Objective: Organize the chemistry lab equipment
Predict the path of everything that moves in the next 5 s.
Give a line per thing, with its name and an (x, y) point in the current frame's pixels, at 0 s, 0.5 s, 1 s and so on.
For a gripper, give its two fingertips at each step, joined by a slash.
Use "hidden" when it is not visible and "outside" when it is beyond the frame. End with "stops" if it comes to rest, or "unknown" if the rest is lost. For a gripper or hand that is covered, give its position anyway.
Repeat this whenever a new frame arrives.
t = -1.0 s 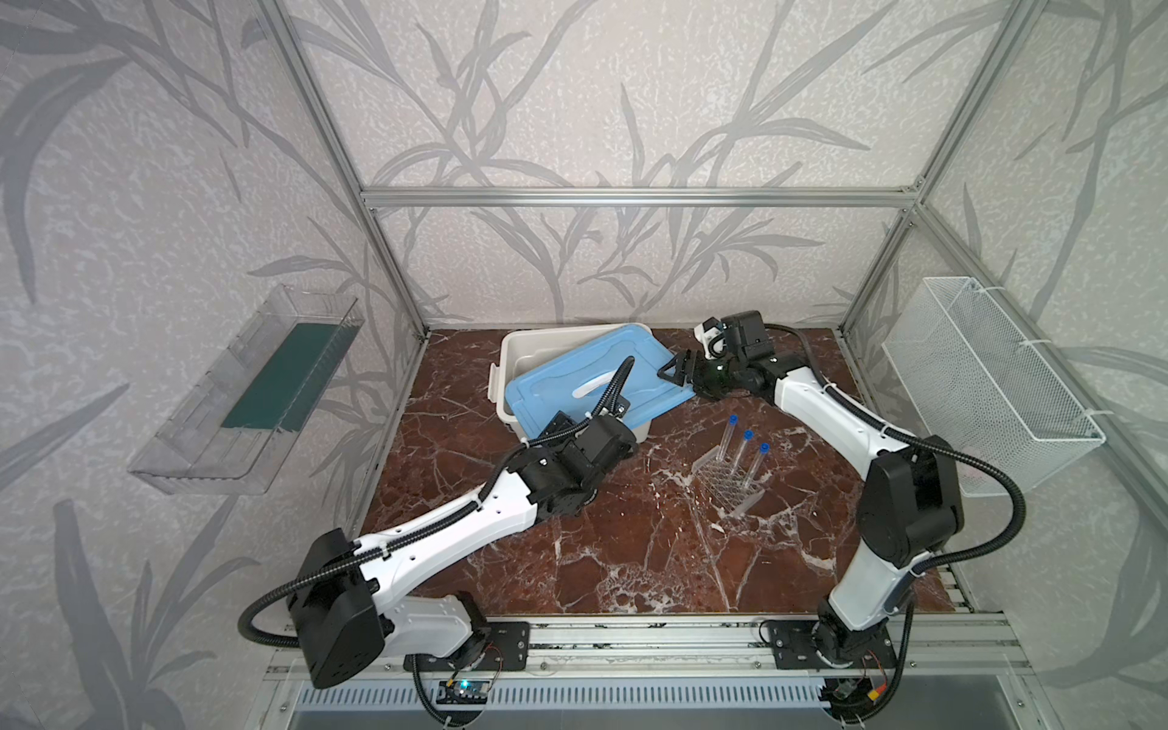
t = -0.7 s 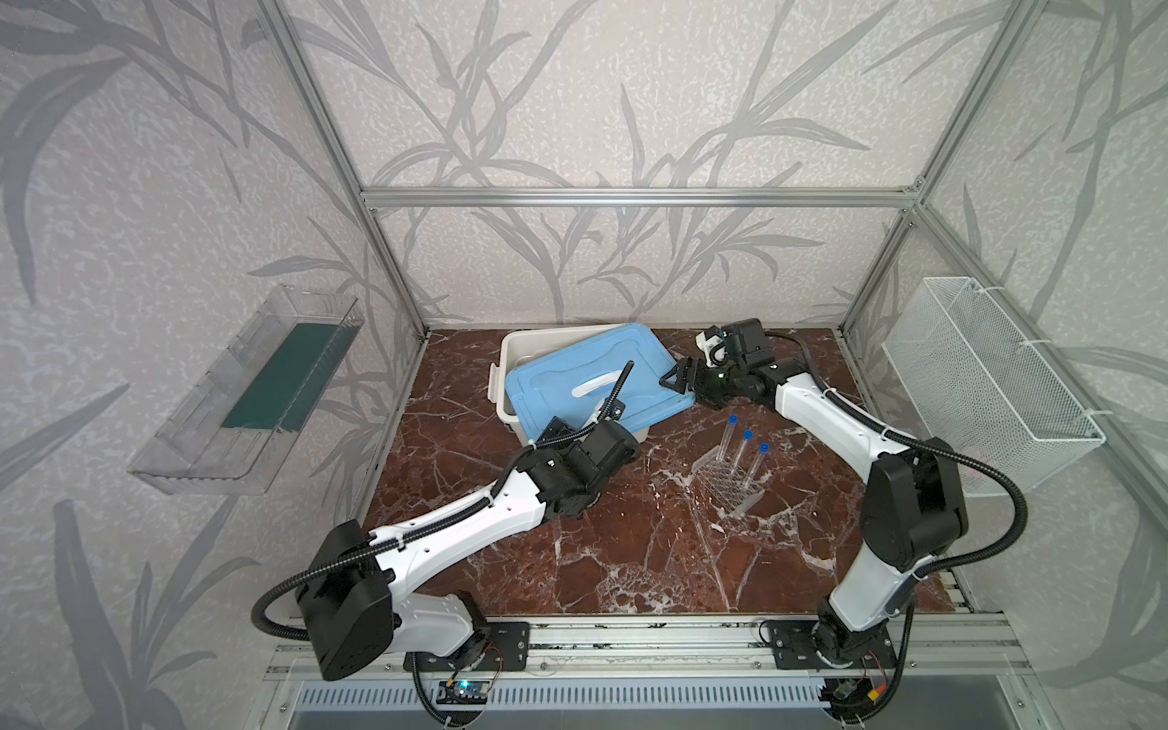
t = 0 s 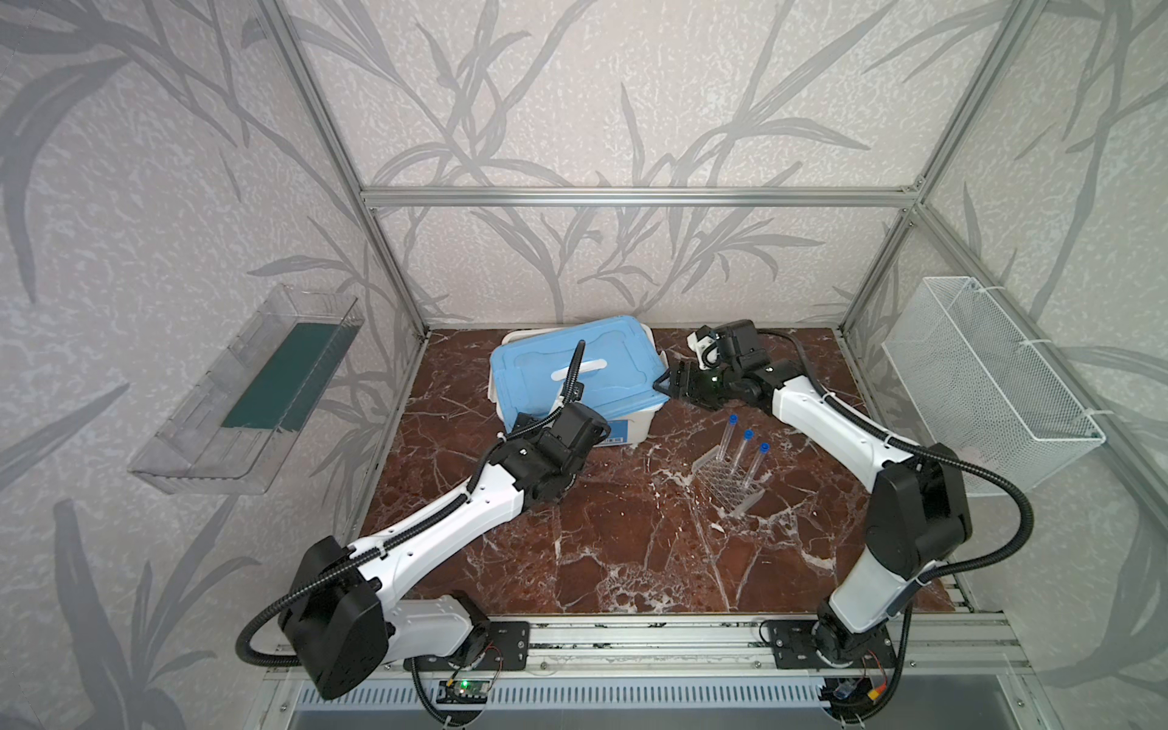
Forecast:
robot's left gripper: (529, 422)/(572, 435) (531, 422)/(578, 432) (490, 391)/(531, 379) (482, 396)/(510, 386) (492, 372)/(511, 364) (498, 356)/(516, 349) (489, 348)/(509, 339) (496, 345)/(518, 335) (482, 376)/(514, 353) (498, 383)/(526, 364) (503, 376)/(524, 370)
robot's right gripper: (654, 386)/(677, 395) (657, 383)/(682, 388) (650, 361)/(675, 362) (648, 372)/(666, 370) (652, 382)/(666, 380) stops

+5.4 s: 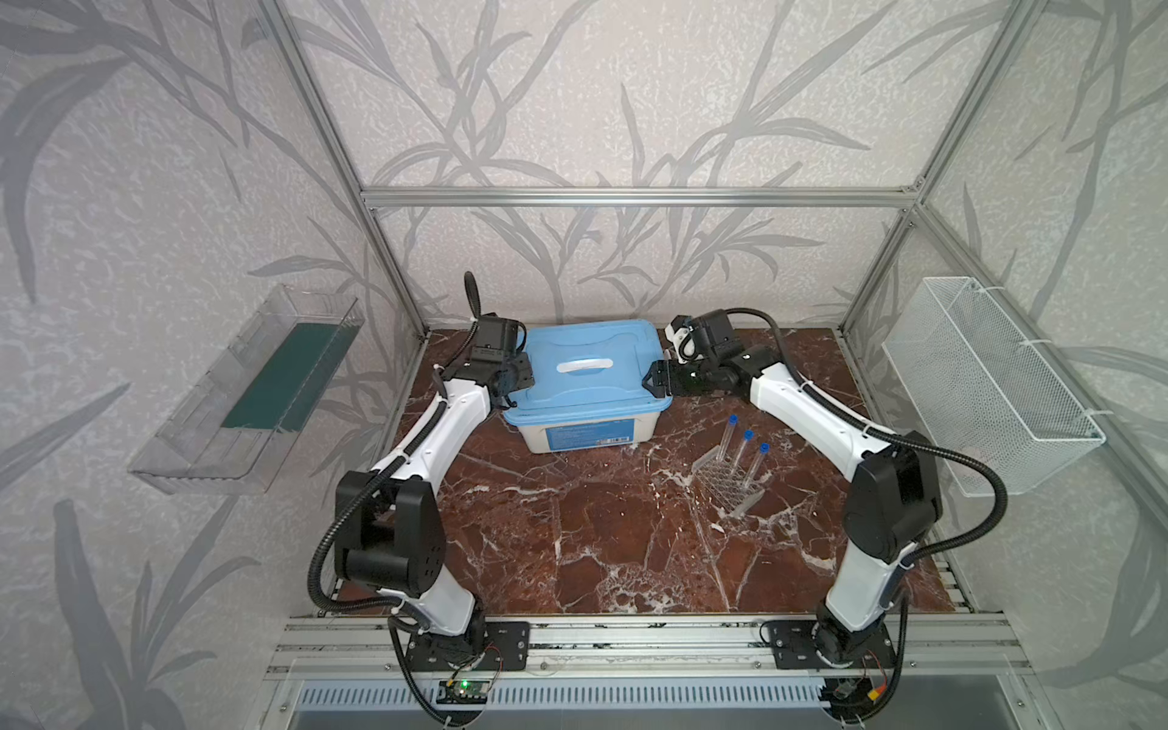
blue plastic lid with white handle: (586, 370) (587, 370) (593, 369) (610, 364) (638, 365) stops
white storage box: (584, 389) (585, 389) (591, 388) (610, 384) (637, 385) stops
robot's left gripper: (505, 375)/(525, 370) (506, 376)/(526, 370) (516, 374)/(536, 368) (531, 366)/(551, 361) (564, 369)/(586, 363) (515, 359)/(553, 345) (484, 400)/(525, 381) (453, 431)/(498, 416) (443, 423)/(487, 411) (456, 427)/(498, 419) (462, 427)/(504, 421)
robot's right gripper: (644, 382)/(672, 381) (652, 371)/(683, 377) (657, 372)/(677, 375) (667, 367)/(684, 365) (642, 378)/(656, 374) (648, 350)/(667, 344) (759, 368)/(799, 370) (786, 429)/(829, 441) (777, 437)/(817, 445) (762, 421)/(804, 421) (753, 427)/(795, 424)

